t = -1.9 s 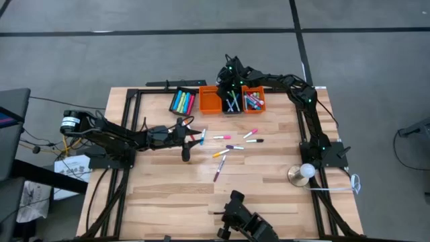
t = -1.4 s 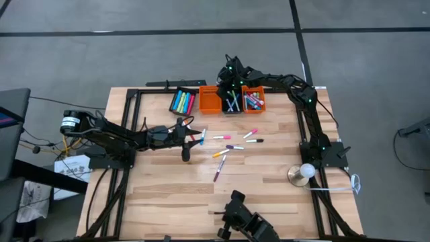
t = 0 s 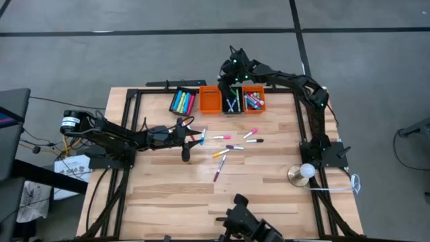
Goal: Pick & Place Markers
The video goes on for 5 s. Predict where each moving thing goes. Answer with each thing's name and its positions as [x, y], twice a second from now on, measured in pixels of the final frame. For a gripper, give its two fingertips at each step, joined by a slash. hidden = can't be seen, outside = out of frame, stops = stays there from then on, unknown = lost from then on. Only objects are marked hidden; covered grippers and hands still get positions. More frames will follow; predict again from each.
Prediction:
green-capped white marker: [232, 91] [234, 97] stops
robot's left gripper: [202, 134]/[203, 140] [202, 134]/[203, 141] [202, 134]/[203, 141] [202, 134]/[203, 141] [198, 138]/[199, 145] [197, 135]/[198, 141] [197, 136]/[199, 141] [200, 147]/[202, 153] stops
robot's right gripper: [218, 80]/[219, 79] [221, 92]/[222, 91] [223, 94]/[224, 93] [223, 91]/[224, 89] [232, 102]/[233, 100] [229, 146]/[227, 143] [221, 157]/[219, 154] [221, 169]/[219, 167] [220, 167]/[218, 165] [221, 168]/[220, 168] [224, 168]/[224, 168]

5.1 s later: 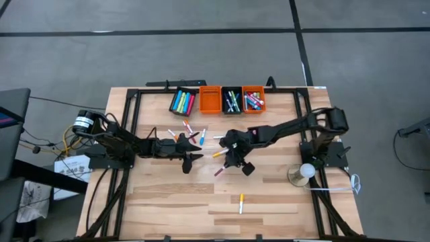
plum-capped long marker: [225, 167] [231, 136] [225, 97] [226, 89] [228, 92] [229, 97] [230, 103] stops
robot's left gripper: [202, 150]/[203, 156] [202, 150]/[203, 156] [202, 150]/[203, 155] [202, 150]/[203, 155] [202, 150]/[203, 155] [202, 150]/[203, 155] [202, 150]/[203, 155] [196, 149]/[197, 156] [190, 135]/[191, 142] [194, 130]/[194, 136] [194, 135]/[194, 142]
robot's right gripper: [225, 167]/[225, 166] [223, 142]/[223, 140] [222, 94]/[223, 93] [226, 91]/[226, 90] [229, 95]/[230, 94] [230, 98]/[231, 96] [228, 92]/[230, 90] [232, 113]/[233, 109] [247, 129]/[246, 124] [243, 132]/[243, 128] [243, 133]/[242, 129]

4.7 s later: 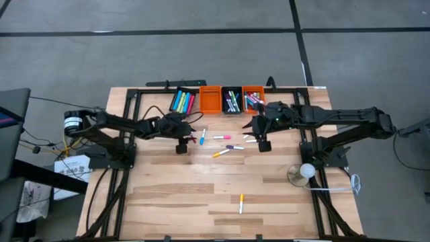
red-capped long marker: [190, 132] [190, 132] [190, 133] [191, 133] [191, 134] [198, 142] [204, 151] [206, 153] stops
robot's left gripper: [196, 132]/[196, 138] [194, 135]/[193, 141] [191, 138]/[191, 144] [191, 141]/[191, 144] [198, 137]/[198, 138] [212, 142]/[212, 143] [209, 150]/[209, 152] [210, 155]/[210, 157] [211, 154]/[210, 157] [211, 154]/[210, 157] [212, 151]/[211, 157]
robot's right gripper: [243, 133]/[242, 129] [243, 133]/[242, 129] [243, 133]/[242, 129] [243, 134]/[242, 129] [243, 131]/[242, 127] [234, 132]/[234, 128] [227, 146]/[226, 141] [206, 159]/[204, 152] [203, 161]/[201, 153] [203, 158]/[202, 156] [203, 158]/[202, 156]

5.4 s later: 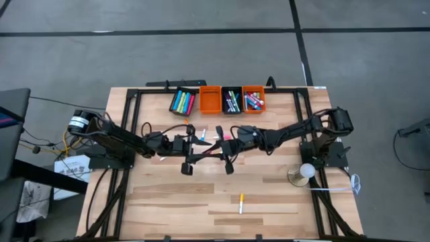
red-capped long marker: [208, 152] [209, 137] [215, 114] [231, 87] [231, 91] [231, 94] [231, 96] [231, 98] stops
robot's left gripper: [212, 145]/[212, 154] [204, 140]/[204, 149] [199, 135]/[201, 142] [195, 127]/[198, 134] stops
robot's right gripper: [203, 156]/[203, 155] [204, 143]/[203, 141] [211, 116]/[212, 115] [229, 89]/[229, 89] [230, 95]/[230, 94] [231, 98]/[232, 97] [230, 100]/[232, 98] [231, 96]/[232, 94] [241, 108]/[241, 105] [253, 127]/[253, 125] [253, 135]/[253, 133]

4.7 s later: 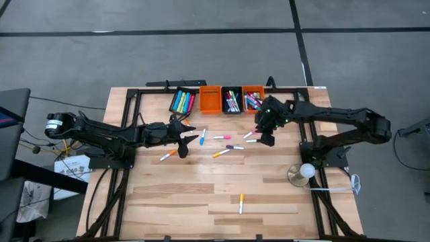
black-capped white marker: [255, 141] [255, 141] [255, 141] [255, 141] [255, 141] [255, 141] [254, 142] [248, 138] [232, 124] [218, 122] [212, 133]
robot's left gripper: [196, 129]/[198, 136] [196, 129]/[198, 136] [197, 132]/[199, 138] [197, 132]/[199, 138] [197, 132]/[199, 138] [197, 132]/[199, 138] [197, 132]/[199, 138] [197, 132]/[199, 138] [197, 132]/[199, 138] [197, 132]/[199, 138] [205, 134]/[206, 142]
robot's right gripper: [255, 132]/[255, 129] [253, 133]/[254, 131] [252, 128]/[252, 126] [256, 135]/[256, 133] [255, 141]/[255, 139] [256, 143]/[256, 140] [255, 144]/[255, 142] [252, 142]/[252, 141] [229, 121]/[229, 119] [218, 125]/[218, 124] [212, 135]/[212, 133]

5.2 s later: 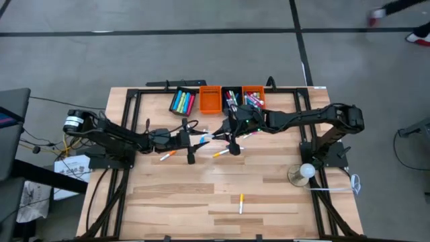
black-capped white marker: [211, 136] [209, 137] [208, 136] [207, 131] [203, 114] [199, 98] [203, 100] [209, 105] stops
robot's left gripper: [208, 134]/[210, 142] [209, 131]/[210, 139] [209, 134]/[210, 136] [209, 132]/[209, 133] [205, 114]/[206, 116] [200, 95]/[201, 96] [206, 93]/[207, 94] [206, 94]/[209, 97] [208, 102]/[211, 106] [209, 111]/[211, 116] [203, 110]/[205, 115]
robot's right gripper: [212, 138]/[212, 136] [212, 140]/[211, 138] [211, 139]/[211, 138] [211, 135]/[211, 132] [218, 136]/[219, 127] [225, 137]/[225, 130] [227, 136]/[227, 130] [228, 134]/[227, 129] [246, 134]/[247, 129] [236, 144]/[236, 139] [239, 149]/[238, 145]

